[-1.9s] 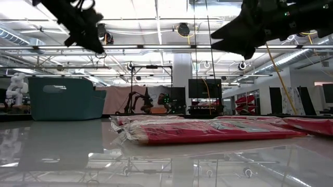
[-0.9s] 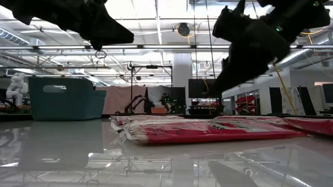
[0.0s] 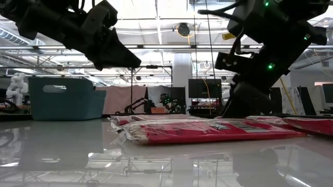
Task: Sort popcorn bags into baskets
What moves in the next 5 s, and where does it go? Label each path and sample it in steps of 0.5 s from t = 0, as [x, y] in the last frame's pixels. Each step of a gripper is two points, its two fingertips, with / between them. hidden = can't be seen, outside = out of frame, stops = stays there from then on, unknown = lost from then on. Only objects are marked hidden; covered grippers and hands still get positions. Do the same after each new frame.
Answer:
red popcorn bag: [171, 121] [170, 121] [170, 121] [170, 120] [164, 117] [157, 104] [150, 95] [146, 81] [144, 65] [133, 32] [119, 32]
robot's left gripper: [140, 65]/[141, 62] [155, 70]/[156, 68] [161, 110]/[164, 112] [158, 119]/[160, 121] [160, 106]/[163, 107] [149, 71]/[152, 68] [141, 93]/[149, 80] [150, 83]/[151, 80] [147, 60]/[147, 59] [131, 18]/[131, 17] [114, 18]/[114, 17]
robot's right gripper: [225, 123]/[226, 115] [223, 89]/[234, 98] [216, 114]/[231, 123] [195, 113]/[208, 125] [194, 118]/[195, 118] [185, 94]/[185, 94] [180, 85]/[180, 85] [178, 81]/[178, 81] [180, 64]/[182, 66] [194, 50]/[196, 56] [213, 58]/[211, 64]

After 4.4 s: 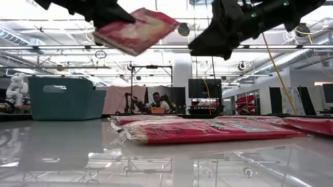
red popcorn bag: [136, 32] [122, 32] [108, 36] [96, 60] [86, 82] [79, 88] [73, 92] hidden hidden hidden hidden
robot's left gripper: [135, 23]/[135, 22] [116, 16]/[117, 15] [105, 29]/[105, 28] [95, 53]/[95, 53] [85, 76]/[86, 76] [78, 81]/[79, 81] [78, 87]/[79, 87] [74, 89]/[77, 90] [74, 86]/[83, 88] [111, 66]/[116, 65] [129, 49]/[133, 46]
robot's right gripper: [190, 48]/[192, 54] [210, 58]/[209, 64] [216, 50]/[213, 58] [216, 47]/[214, 55] [219, 44]/[216, 53] [218, 44]/[215, 53] [218, 44]/[215, 53] [218, 44]/[215, 52] [217, 44]/[215, 53] [210, 56]/[213, 62] [209, 74]/[214, 78]

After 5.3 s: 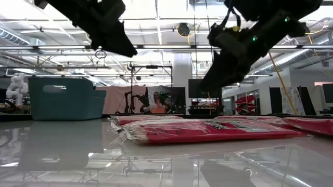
red popcorn bag: [147, 122] [147, 122] [147, 122] [143, 119] [137, 114] [134, 104] [138, 77] [142, 51] [147, 27] [155, 12] [162, 1]
robot's left gripper: [134, 57]/[138, 55] [134, 77]/[138, 77] [133, 91]/[137, 92] [133, 97]/[136, 98] [137, 88]/[141, 94] [135, 107]/[140, 118] [136, 93]/[136, 94] [136, 56]/[137, 55] [153, 14]/[154, 12] outside outside
robot's right gripper: [201, 89]/[204, 92] [183, 115]/[187, 113] [183, 127]/[187, 124] [179, 122]/[179, 122] [169, 108]/[169, 108] [164, 99]/[164, 99] [160, 86]/[161, 87] [173, 48]/[175, 55] [177, 41]/[177, 50] outside/[175, 13] outside

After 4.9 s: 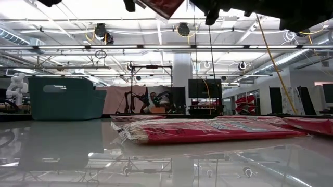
red popcorn bag: [161, 1] [162, 2] [165, 12] [167, 23] [168, 29] [158, 24] [131, 27] [96, 44] [85, 66] [85, 81] hidden
robot's left gripper: outside outside outside [157, 31]/[160, 15] [165, 21]/[166, 15] [160, 10]/[160, 9] [129, 22]/[130, 21] [96, 40]/[96, 39] [87, 63]/[88, 63] [87, 80]/[88, 80] [79, 83]/[86, 83]
robot's right gripper: outside outside [177, 12]/[177, 13] [180, 34]/[180, 34] [179, 33]/[180, 34] [178, 31]/[179, 36] [177, 50]/[179, 53] [175, 47]/[177, 49] stops

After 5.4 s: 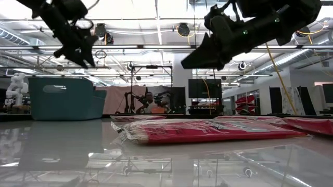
red popcorn bag: [212, 131] [212, 131] [205, 130] [198, 129] [191, 128] [183, 127] [177, 125] [177, 124] [177, 125] [180, 124] [182, 123]
robot's left gripper: [89, 68]/[95, 66] [119, 37]/[121, 31] [129, 29]/[129, 24] [135, 32]/[134, 25] [134, 33]/[133, 27] [149, 59]/[149, 55] [156, 112]/[157, 115] [151, 121]/[152, 124] [147, 124]/[147, 128] [151, 120]/[151, 123] [152, 135]/[153, 139]
robot's right gripper: [182, 65]/[184, 67] [201, 86]/[203, 89] [235, 67]/[233, 75] [239, 102]/[228, 106] [212, 123]/[208, 115] [218, 92]/[214, 88] [244, 105]/[228, 93] [230, 110]/[215, 97] [227, 120]/[210, 105] [230, 123]/[212, 108] [227, 129]/[208, 113]

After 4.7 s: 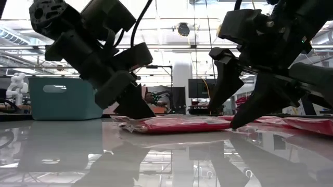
red popcorn bag: [181, 124] [182, 123] [180, 121] [177, 107] [173, 94] [165, 91] [155, 96] [165, 74] [176, 36] [183, 1] [181, 2]
robot's left gripper: [151, 132]/[152, 135] [152, 136]/[153, 140] [152, 126]/[153, 128] [142, 56]/[136, 53] [145, 78]/[142, 79] [152, 89]/[152, 90] [145, 97]/[146, 97] [154, 78]/[155, 77] [166, 39]/[167, 38] outside outside
robot's right gripper: [232, 124]/[212, 109] [222, 136]/[206, 122] [208, 124]/[207, 123] [195, 86]/[195, 86] [192, 73]/[191, 73] [188, 73]/[188, 74] [186, 57]/[189, 62] [193, 71]/[197, 76] [199, 72]/[204, 77] outside/[189, 9] outside

